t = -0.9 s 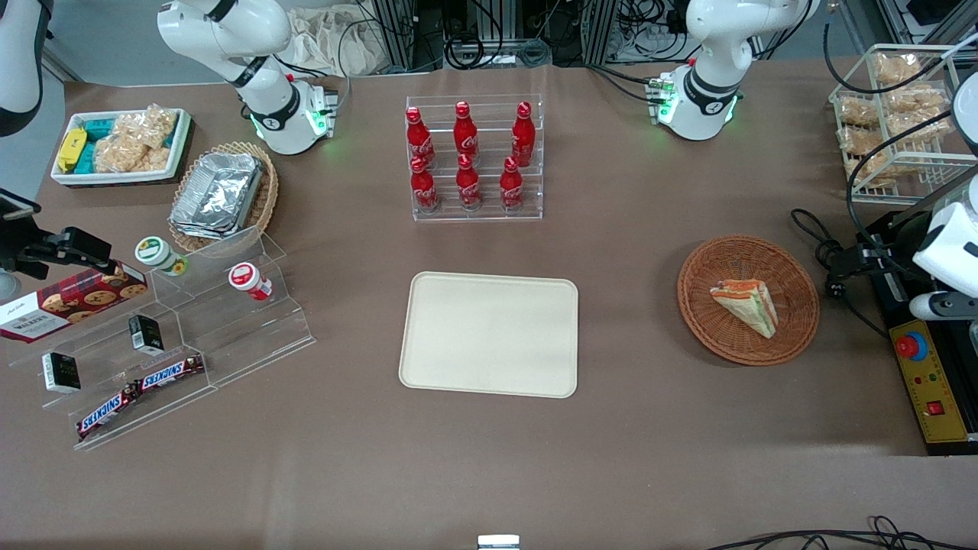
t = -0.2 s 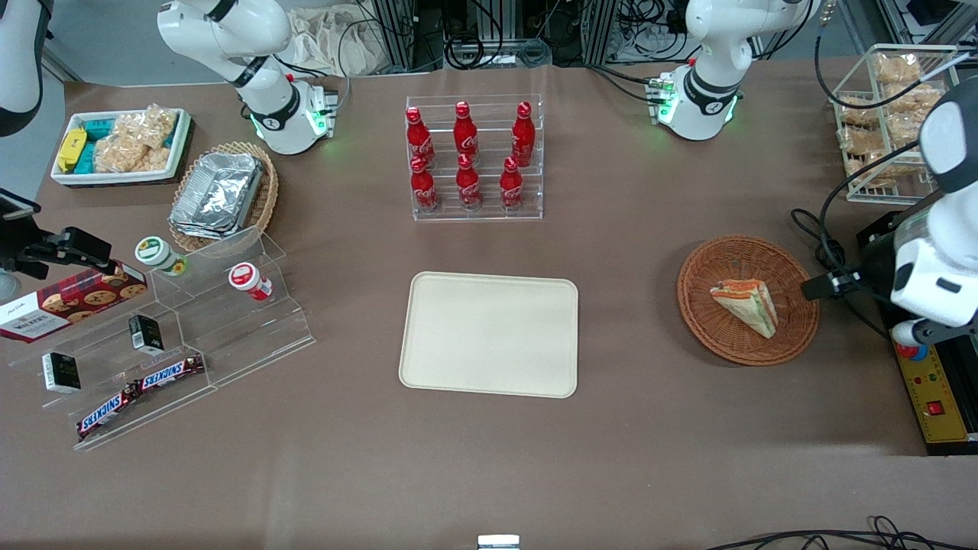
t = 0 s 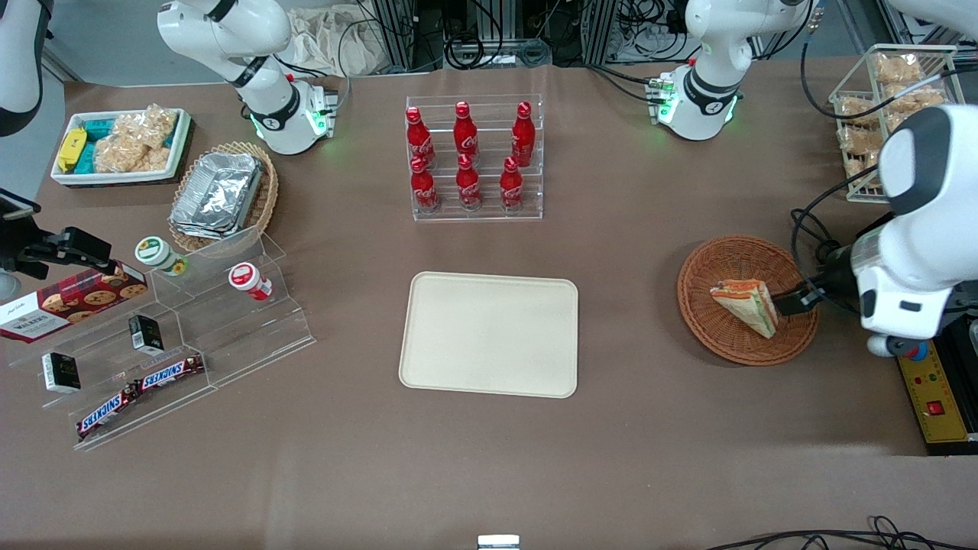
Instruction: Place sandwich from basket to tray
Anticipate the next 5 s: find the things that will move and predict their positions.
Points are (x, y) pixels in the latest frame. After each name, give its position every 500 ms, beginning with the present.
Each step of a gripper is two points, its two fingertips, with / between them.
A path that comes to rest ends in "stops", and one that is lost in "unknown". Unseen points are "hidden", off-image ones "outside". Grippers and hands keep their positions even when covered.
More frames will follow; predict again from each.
wrapped triangular sandwich: (747, 304) (747, 304) (747, 304) (747, 304) (747, 304) (747, 303) (749, 302) (763, 299) (772, 296) hidden hidden
gripper: (784, 311)/(825, 284) (757, 319)/(789, 286) (747, 312)/(774, 279) (752, 308)/(775, 276) (751, 308)/(772, 276) (747, 314)/(767, 283) (751, 311)/(761, 295) (761, 305)/(765, 299) (780, 300)/(785, 293) (653, 298)/(660, 294) (563, 316)/(570, 314)

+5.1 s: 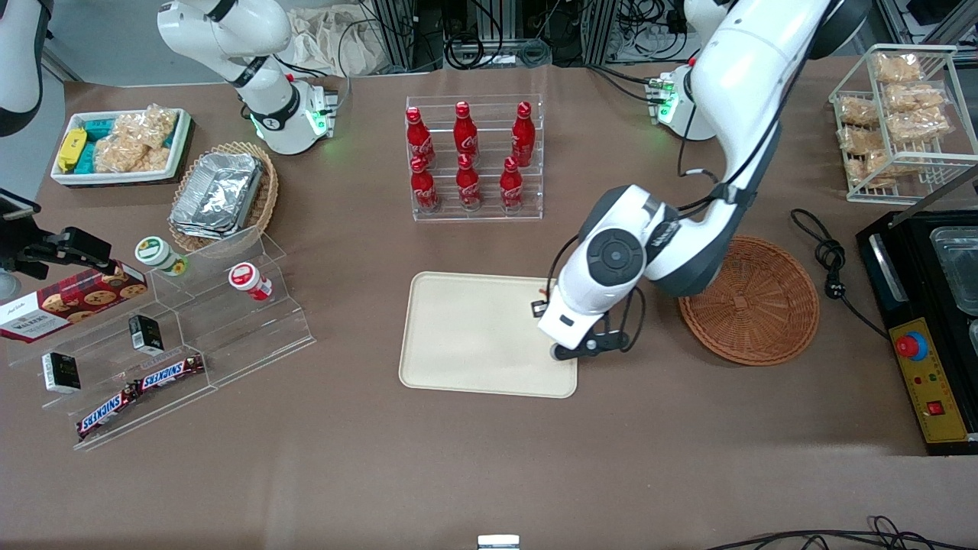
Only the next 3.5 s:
gripper: (555, 318)/(562, 317) (545, 327)/(552, 327) (542, 331)/(553, 331) (535, 333)/(576, 332) (610, 314)/(660, 307) (702, 281)/(756, 268) (793, 266)/(847, 249) (812, 268)/(865, 253)

